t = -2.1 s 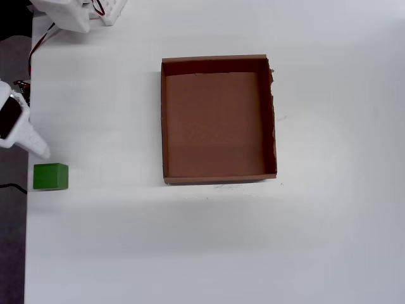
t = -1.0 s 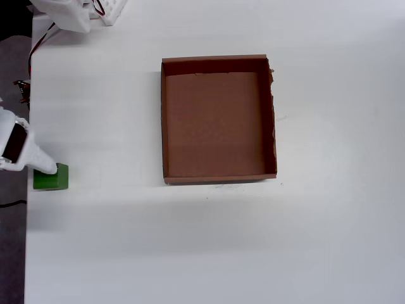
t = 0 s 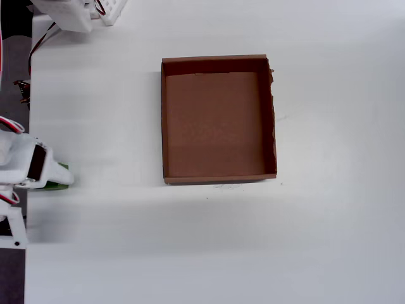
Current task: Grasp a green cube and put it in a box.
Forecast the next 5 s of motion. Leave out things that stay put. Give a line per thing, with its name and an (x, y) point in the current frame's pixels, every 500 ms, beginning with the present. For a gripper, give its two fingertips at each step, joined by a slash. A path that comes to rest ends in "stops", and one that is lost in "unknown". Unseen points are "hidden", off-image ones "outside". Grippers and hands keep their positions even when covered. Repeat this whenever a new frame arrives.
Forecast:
green cube: (51, 177) (50, 177) (50, 177) (50, 177) (65, 168) (121, 141) (175, 117) hidden hidden hidden (216, 108)
gripper: (26, 173)/(40, 176) (28, 173)/(41, 176) (28, 174)/(36, 176) (32, 172)/(35, 172) (41, 160)/(41, 160) (107, 131)/(107, 131) (171, 111)/(171, 111) (195, 105)/(195, 105) (194, 104)/(195, 104) (184, 117)/(191, 116) (51, 79)/(56, 83)

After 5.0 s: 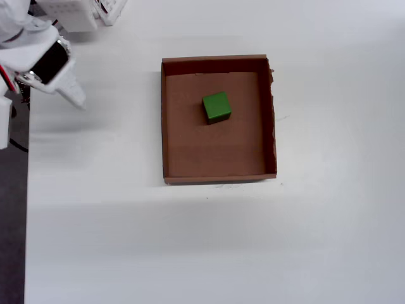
gripper: (51, 79)/(56, 83) (65, 70)/(69, 74) (64, 63)/(68, 67) stops

